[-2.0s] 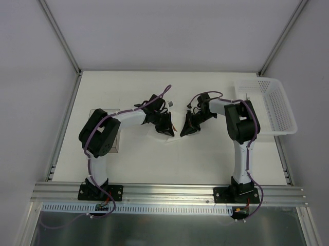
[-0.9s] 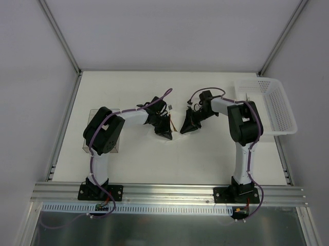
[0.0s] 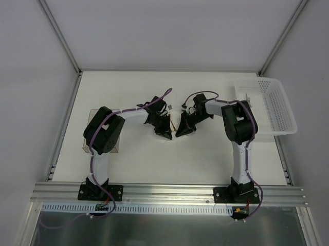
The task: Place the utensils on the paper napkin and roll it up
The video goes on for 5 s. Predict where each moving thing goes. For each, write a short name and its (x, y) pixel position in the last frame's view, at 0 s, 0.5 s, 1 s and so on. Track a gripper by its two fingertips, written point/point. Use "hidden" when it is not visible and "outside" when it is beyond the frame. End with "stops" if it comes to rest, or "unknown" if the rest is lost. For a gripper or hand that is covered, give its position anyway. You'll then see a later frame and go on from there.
robot's left gripper: (171, 138)/(172, 138) (170, 137)/(172, 137) (147, 127)/(153, 125) (147, 127)/(153, 125) (156, 125)/(161, 122) (155, 136)/(159, 133) (155, 137)/(160, 132) (153, 133)/(158, 127) (153, 130)/(158, 124) (157, 123)/(161, 118) (156, 128)/(160, 124)

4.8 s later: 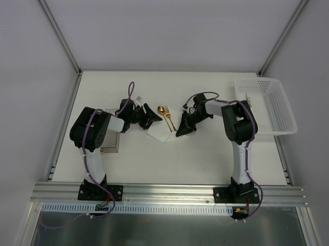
white paper napkin: (170, 125) (170, 125) (174, 125) (177, 125) (178, 125) stops
robot's left gripper: (157, 124)/(162, 119) (154, 133)/(158, 129) (161, 123)/(161, 123) (171, 122)/(172, 122) (177, 121)/(177, 121) (176, 123)/(179, 120) (176, 123)/(181, 119) (175, 124)/(183, 117) (175, 124)/(183, 117) (174, 123)/(183, 117) (175, 115)/(178, 113)
robot's right gripper: (177, 135)/(177, 135) (177, 135)/(177, 135) (177, 135)/(177, 135) (177, 135)/(177, 136) (177, 136)/(177, 136) (177, 135)/(177, 135) (185, 130)/(185, 131) (176, 120)/(176, 120) (176, 129)/(176, 129) (180, 132)/(181, 132) (181, 132)/(181, 132)

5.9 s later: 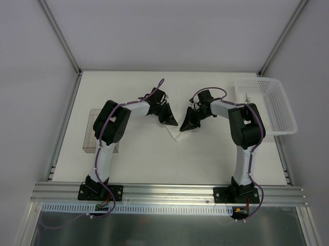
robot's left gripper: (177, 125)/(178, 124) (177, 125)/(178, 125) (177, 125)/(178, 124) (177, 122)/(178, 121) (177, 124)/(178, 124) (178, 126)/(178, 126) (178, 127)/(179, 127) (179, 128)/(179, 128) (179, 128)/(180, 128) (179, 128)/(179, 127) (173, 118)/(174, 118)
robot's right gripper: (180, 130)/(181, 130) (175, 131)/(175, 131) (181, 136)/(182, 136) (181, 136)/(182, 136) (181, 136)/(182, 136) (181, 136)/(182, 136) (178, 122)/(179, 123) (178, 127)/(179, 128) (179, 131)/(180, 132) stops

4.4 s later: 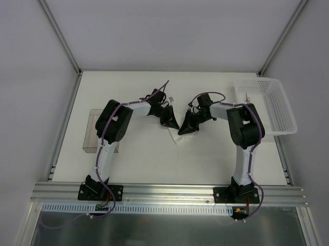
robot's left gripper: (179, 128)/(180, 128) (174, 117)/(175, 117) (174, 121)/(174, 120) stops
robot's right gripper: (178, 133)/(179, 134) (179, 134)/(179, 134) (177, 130)/(178, 130) (177, 129)/(178, 129) (188, 118)/(192, 121) (192, 118)/(202, 124) (186, 118)/(192, 126) (183, 119)/(187, 127) (180, 121)/(184, 129) (182, 122)/(185, 131) (183, 124)/(186, 132)

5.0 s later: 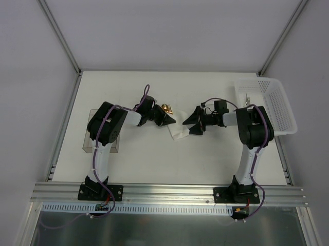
robot's right gripper: (183, 124)/(186, 132) (183, 124)/(186, 132) (183, 116)/(186, 123) (178, 125)/(179, 126) (177, 127)/(177, 128) (178, 129)/(178, 129) (178, 129)/(178, 129) (178, 127)/(178, 127) (173, 127)/(173, 127) (171, 129)/(172, 130) (167, 126)/(172, 131)

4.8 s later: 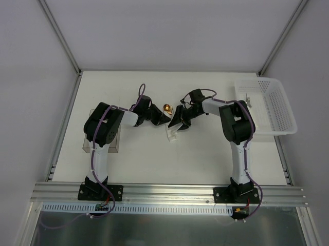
robot's left gripper: (171, 120)/(171, 120) (169, 120)/(169, 119) (169, 100)/(169, 100) (174, 110)/(175, 109) (173, 116)/(173, 116) (169, 112)/(169, 111) (177, 111)/(177, 111) (174, 125)/(174, 124) (168, 126)/(168, 126) (167, 128)/(167, 128) (167, 128)/(167, 128)

